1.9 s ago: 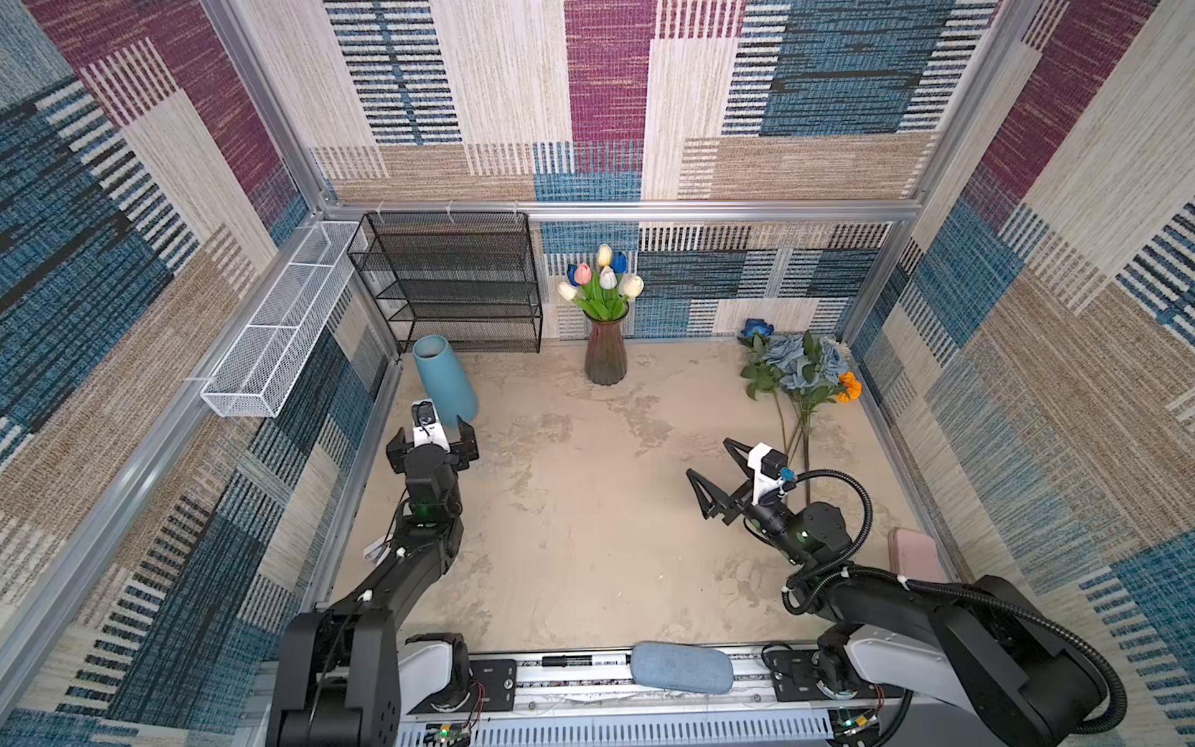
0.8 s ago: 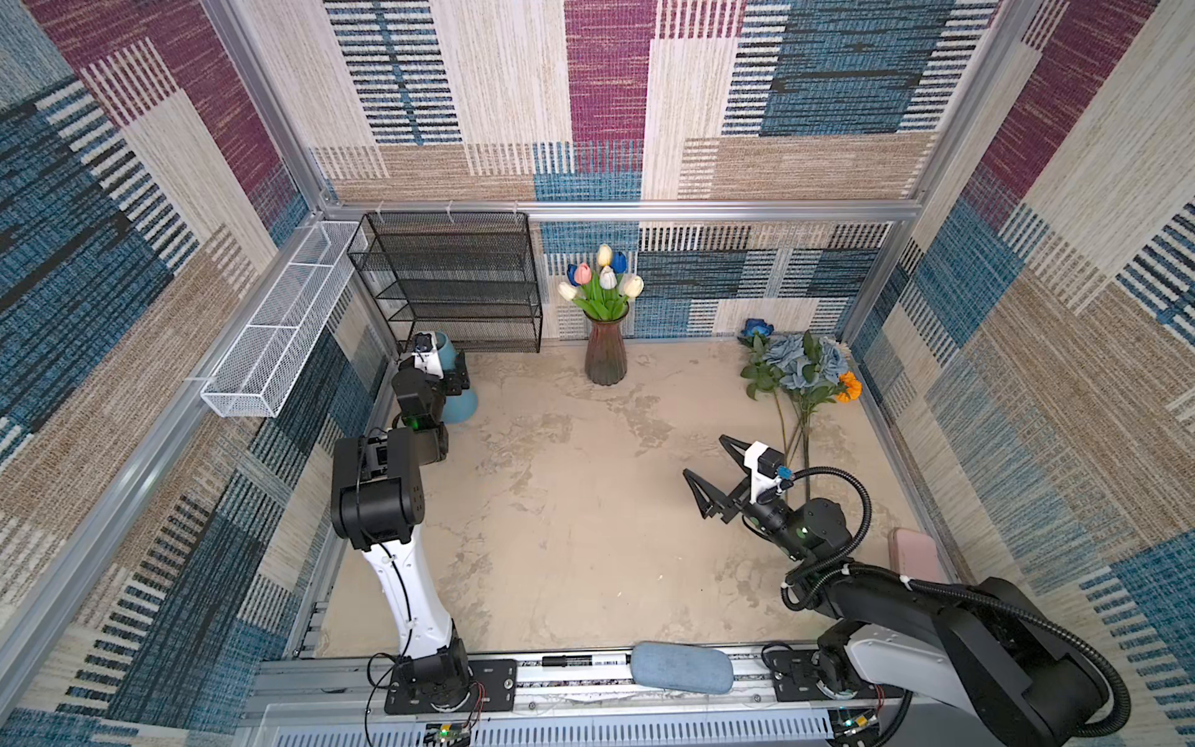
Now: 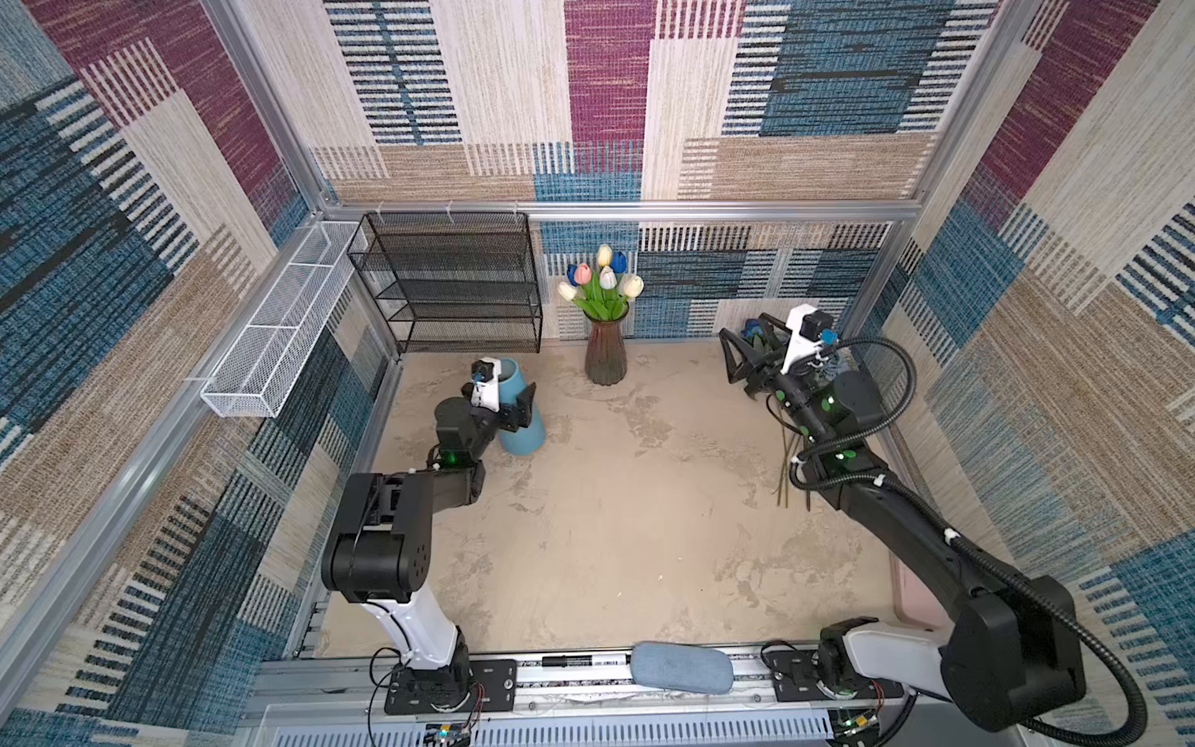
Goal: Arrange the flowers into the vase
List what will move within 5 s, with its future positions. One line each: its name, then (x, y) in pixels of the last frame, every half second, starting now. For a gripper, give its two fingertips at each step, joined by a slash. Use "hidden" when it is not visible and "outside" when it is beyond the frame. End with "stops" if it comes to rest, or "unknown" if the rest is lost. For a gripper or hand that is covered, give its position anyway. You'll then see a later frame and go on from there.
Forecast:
blue ceramic vase: (515, 405) (609, 424) (627, 437) (647, 439) stops
light blue rose bouquet: (799, 379) (799, 379) (799, 379) (799, 379) (799, 379) (799, 379) (799, 379) (800, 374) (803, 364) (808, 327) (741, 282)
robot's left gripper: (497, 375)/(534, 385) (602, 386)/(633, 412) (626, 401)/(654, 427) (649, 402)/(676, 431) (654, 405)/(678, 436) (654, 403)/(679, 435) (655, 406)/(681, 445) (652, 396)/(679, 438) (629, 379)/(662, 426) (580, 417)/(620, 457) (557, 455)/(597, 491)
robot's right gripper: (722, 331)/(759, 317) (751, 339)/(768, 339) (748, 360)/(766, 361) (808, 377)/(828, 383) (800, 408)/(816, 412) (796, 414)/(808, 418) (795, 413)/(805, 417) (798, 411)/(806, 413) (808, 396)/(812, 398) (822, 367)/(824, 367) (757, 333)/(758, 332)

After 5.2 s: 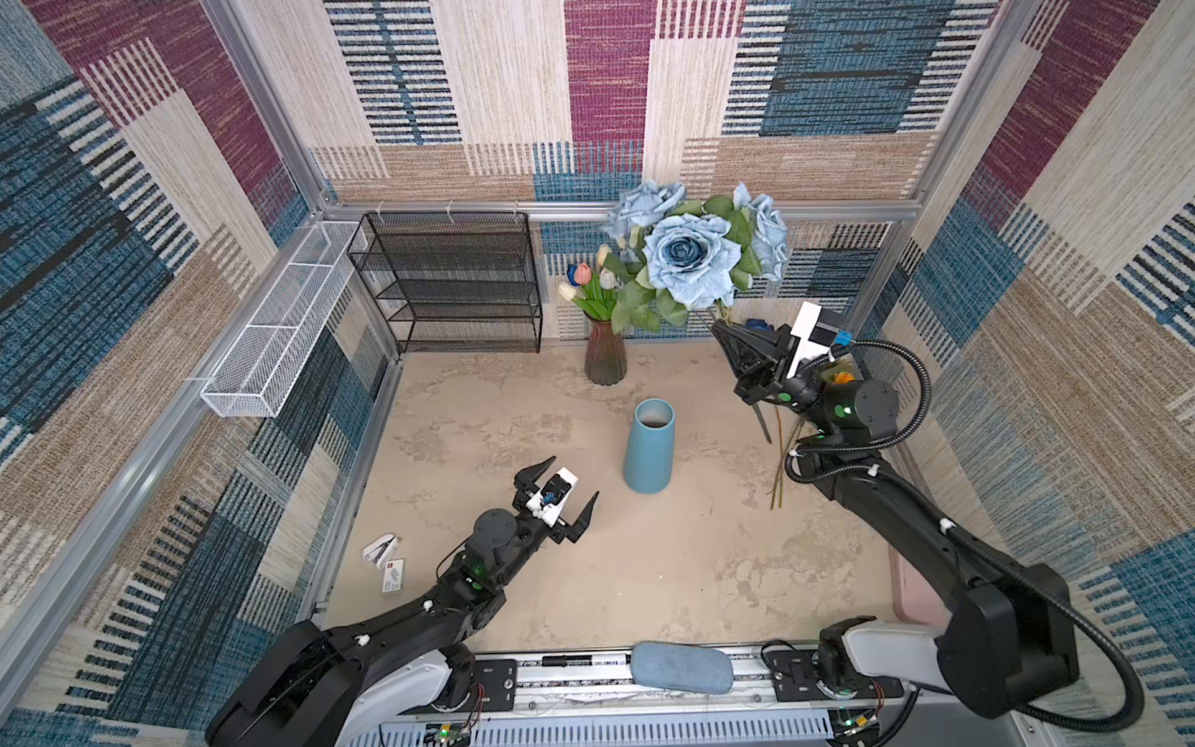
light blue rose bouquet: (695, 267) (637, 255) (623, 249) (615, 251) (613, 274) (616, 284) (607, 295) (614, 312) (621, 328) (624, 366) (628, 381)
robot's right gripper: (716, 325)/(717, 323) (645, 302)/(646, 300) (631, 306)/(632, 305) (623, 309)/(623, 307) (631, 325)/(632, 323) (635, 331)/(637, 329) (627, 339)/(631, 332) (630, 351)/(637, 337) (634, 357)/(642, 341) (644, 367)/(654, 347) (638, 391)/(652, 364)

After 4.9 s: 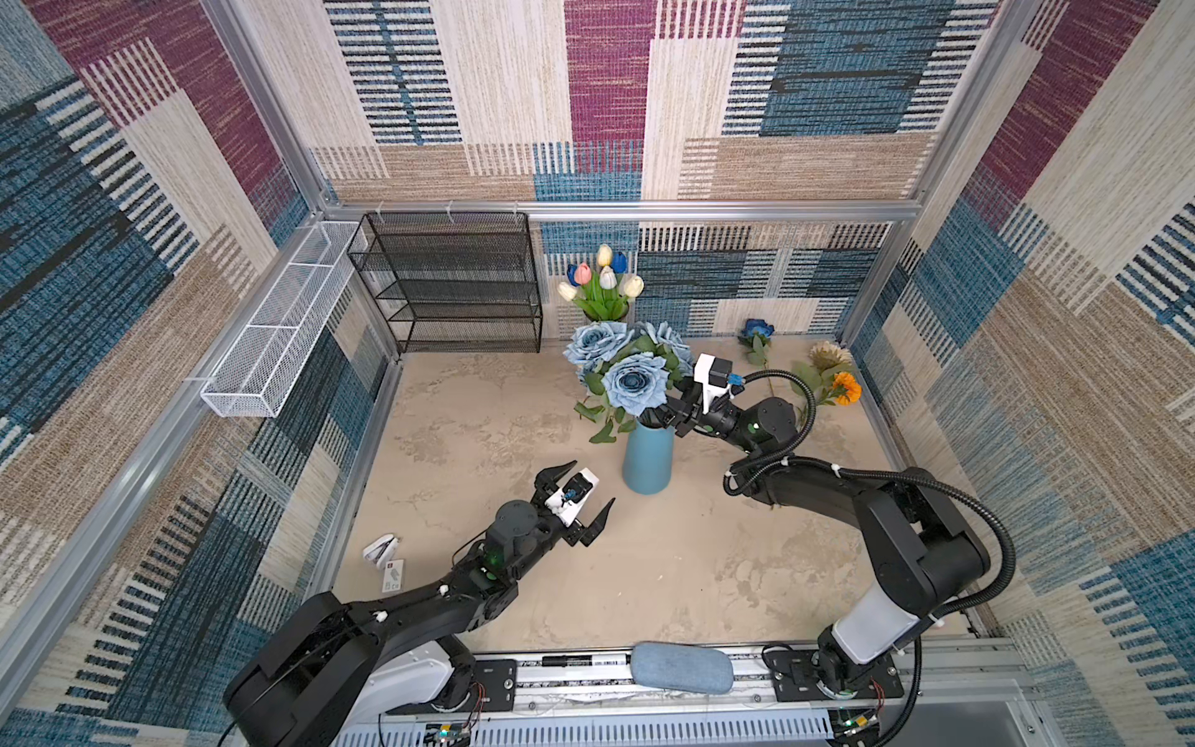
orange flower: (827, 409) (827, 409) (827, 409) (827, 409) (827, 409) (827, 409) (822, 400) (817, 367) (798, 331) (764, 307) (757, 301)
robot's right gripper: (638, 388)/(652, 363) (641, 399)/(660, 368) (668, 425)/(692, 395) (757, 377)/(780, 376) (801, 384)/(814, 388) (799, 420)/(807, 423) (805, 411)/(807, 411) (811, 374)/(812, 375) (764, 332)/(766, 332) (723, 343)/(724, 342) (696, 345)/(696, 344)

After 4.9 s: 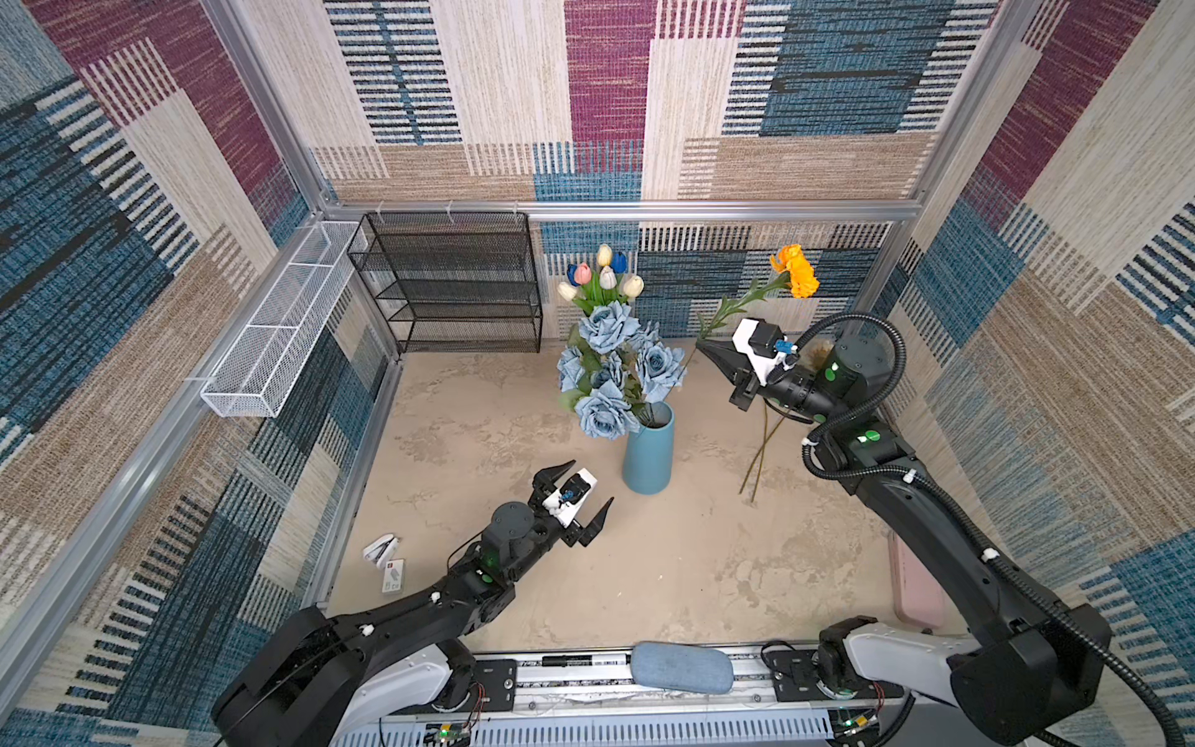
orange flower: (756, 301) (761, 301) (769, 290) (774, 286) (756, 306) (735, 328) (721, 335) (712, 336) (705, 348) (720, 352) (732, 369)
robot's right gripper: (698, 344)/(699, 342) (702, 340)/(703, 339) (710, 320)/(711, 319) (716, 315)/(716, 314) (701, 338)/(702, 337) (678, 365)/(679, 364) (675, 370)/(675, 369) (660, 374)/(661, 373) (654, 391)/(667, 368) (659, 407)/(681, 378) (659, 424)/(685, 391)

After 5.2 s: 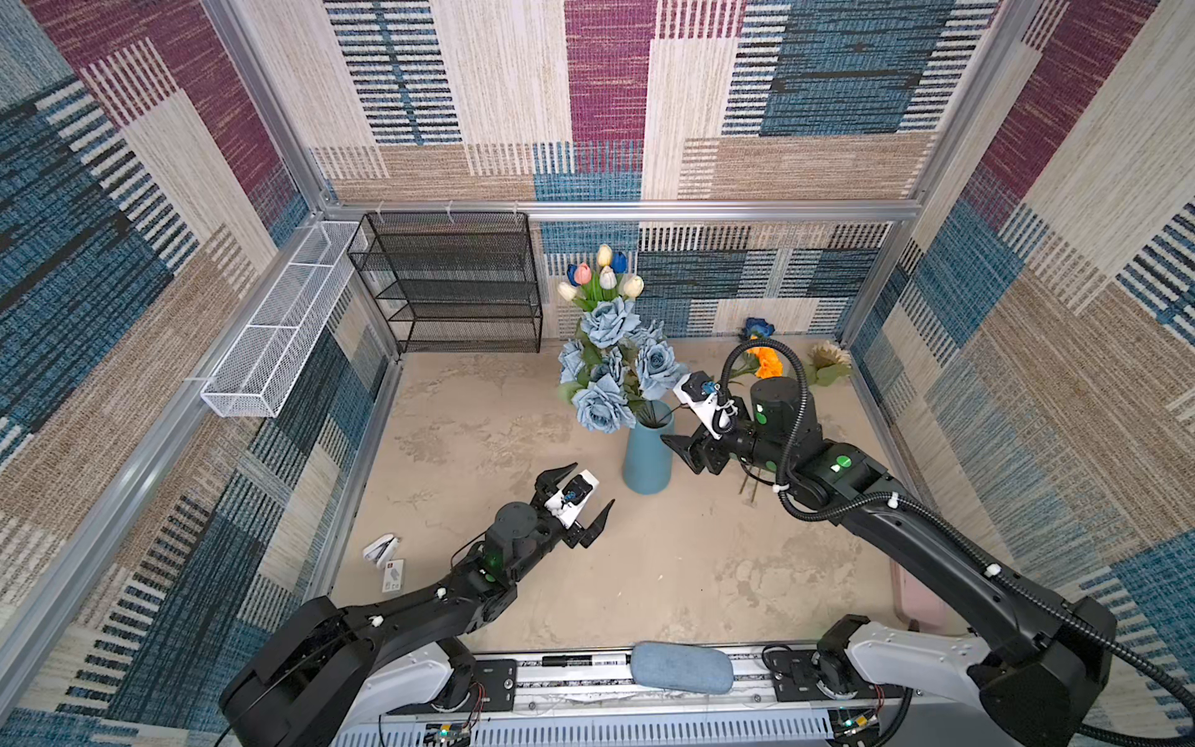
cream sunflower: (807, 388) (807, 388) (807, 388) (807, 388) (807, 388) (806, 388) (805, 388) (803, 382) (803, 359) (814, 311) (836, 284)
robot's right gripper: (662, 438)/(688, 404) (677, 467)/(705, 441) (734, 466)/(765, 462) (798, 425)/(817, 433) (782, 404)/(800, 413) (781, 401)/(802, 410) (783, 401)/(799, 409) (788, 405)/(794, 408) (799, 386)/(801, 387) (792, 345)/(794, 345) (801, 358)/(803, 356)

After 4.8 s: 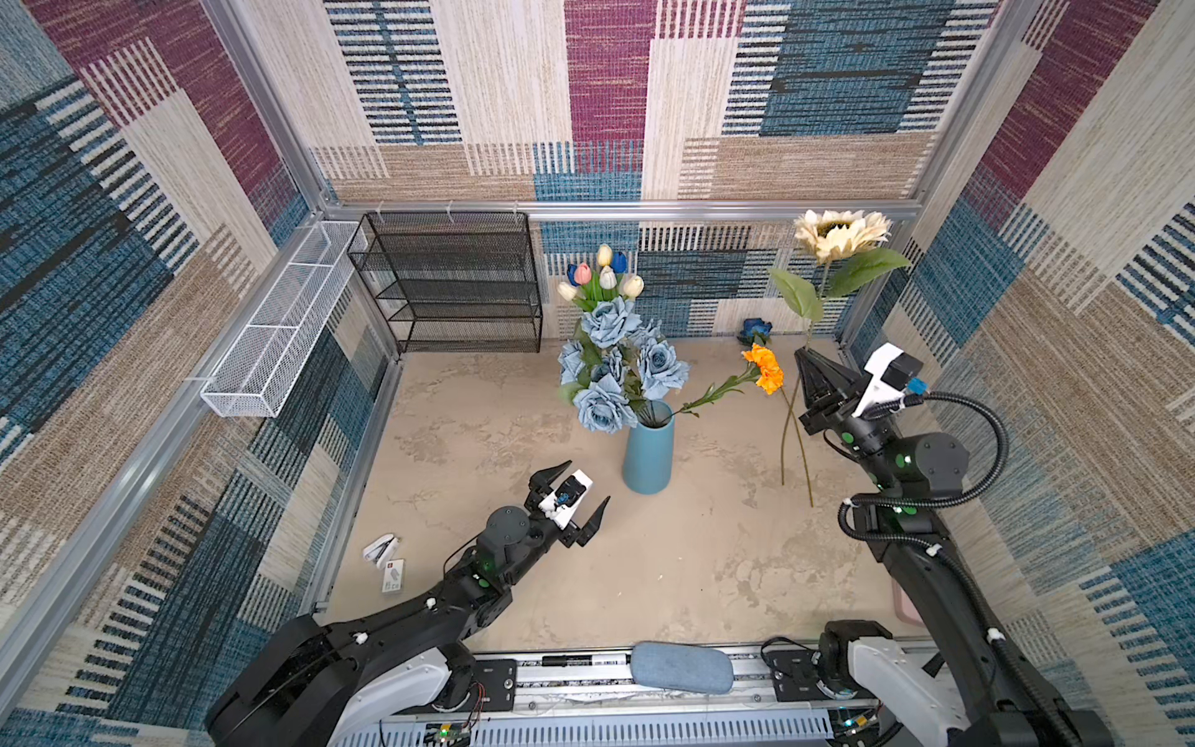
cream sunflower: (829, 284) (846, 284) (784, 267) (755, 274) (721, 283) (698, 320) (702, 362) (705, 361) (709, 361) (720, 363) (730, 368)
robot's right gripper: (799, 351)/(801, 350) (778, 358)/(779, 355) (711, 336)/(713, 334) (700, 327)/(701, 325) (683, 343)/(684, 342) (667, 356)/(675, 348) (665, 355)/(684, 340) (680, 348)/(703, 337) (682, 349)/(717, 338) (679, 379)/(715, 366) (703, 383)/(742, 369)

